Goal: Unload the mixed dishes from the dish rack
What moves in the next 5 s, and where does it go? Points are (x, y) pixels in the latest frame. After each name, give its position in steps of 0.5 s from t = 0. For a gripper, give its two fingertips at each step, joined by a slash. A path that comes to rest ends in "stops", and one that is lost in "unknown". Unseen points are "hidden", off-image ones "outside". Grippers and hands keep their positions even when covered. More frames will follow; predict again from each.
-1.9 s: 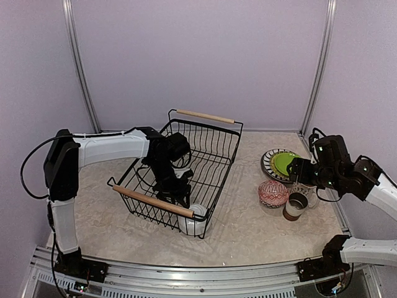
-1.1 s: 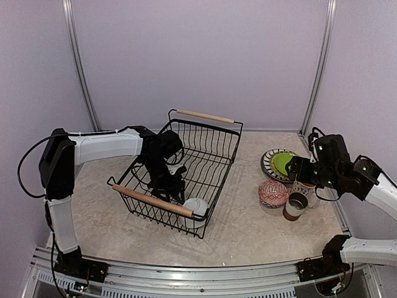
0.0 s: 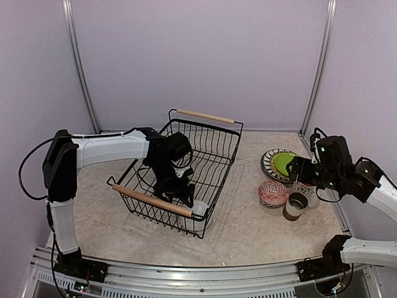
white bowl: (196, 215) (193, 211) (187, 210) (182, 210) (183, 210) (183, 210) (187, 204) (194, 195) (199, 189) stops
black wire dish rack with wooden handles: (182, 174) (181, 174) (178, 172) stops
robot's left gripper: (172, 203)/(192, 207) (169, 202)/(182, 203) (159, 198)/(172, 198) (165, 198)/(184, 196) (167, 204)/(187, 196) (167, 211)/(188, 203) (173, 212)/(194, 202) (176, 200)/(192, 188) (179, 196)/(196, 183) (182, 185)/(199, 173) (181, 190)/(197, 182)
robot's right gripper: (288, 166)/(307, 171) (287, 167)/(306, 171) (284, 168)/(304, 172) (283, 168)/(303, 172) (283, 169)/(302, 174) (283, 170)/(302, 174) (282, 170)/(302, 175) (282, 171)/(301, 176) (282, 171)/(301, 176) (282, 171)/(301, 176) (277, 169)/(295, 174)

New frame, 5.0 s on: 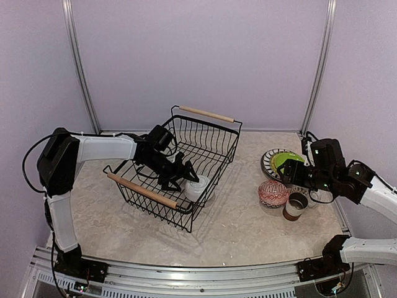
white bowl: (199, 189) (198, 187) (197, 186) (195, 189) (194, 192) (194, 192) (192, 191) (187, 189) (184, 185) (187, 187) (190, 189)
robot's left gripper: (181, 190)/(198, 181) (182, 182)/(199, 177) (171, 179)/(186, 179) (151, 180)/(168, 181) (167, 171)/(190, 169) (175, 181)/(193, 183) (174, 180)/(189, 182) (170, 179)/(184, 181) (159, 175)/(173, 176) (150, 179)/(165, 180) (148, 181)/(167, 182)
robot's right gripper: (278, 169)/(297, 174) (267, 169)/(285, 172) (267, 165)/(285, 169) (267, 162)/(285, 166) stops

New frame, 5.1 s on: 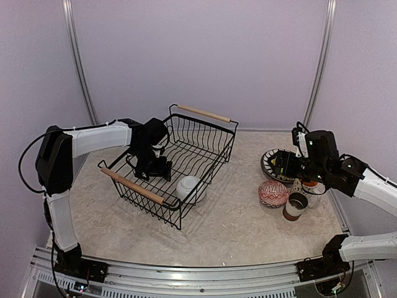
white bowl: (190, 189) (190, 189) (190, 189) (192, 188) (193, 186) (195, 181) (197, 176) (198, 173) (198, 173) (196, 173) (191, 171)
robot's left gripper: (149, 180)/(170, 181) (172, 182)/(189, 167) (174, 190)/(192, 176) (177, 191)/(194, 176) (181, 191)/(196, 177) (182, 186)/(195, 172) (187, 178)/(197, 164) (193, 175)/(199, 163) (195, 169)/(198, 161) (198, 163)/(199, 161) (196, 163)/(197, 161)

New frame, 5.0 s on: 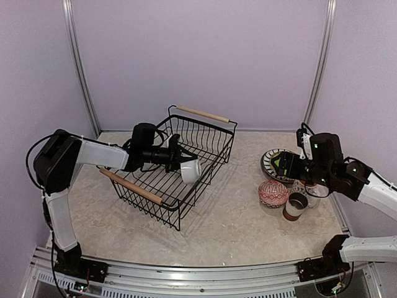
white bowl: (190, 171) (204, 139) (222, 161) (223, 174) hidden (235, 184) (259, 181) (273, 184) (274, 187) (273, 191) (273, 192)
robot's left gripper: (195, 160)/(196, 158) (209, 130)/(211, 129) (229, 157)/(232, 161) (220, 196)/(220, 200) (220, 195)/(219, 199) (226, 199)/(224, 204) (215, 161)/(219, 196) (157, 119)/(172, 148) (148, 116)/(166, 143) (145, 114)/(164, 140) (106, 97)/(128, 102)
robot's right gripper: (272, 161)/(290, 165) (282, 151)/(302, 155) (272, 141)/(293, 147) (239, 140)/(257, 142) (221, 180)/(236, 175) (231, 181)/(233, 180) (260, 176)/(261, 175) (286, 184)/(287, 183) (285, 186)/(286, 186) (280, 184)/(288, 182) (281, 146)/(301, 146)

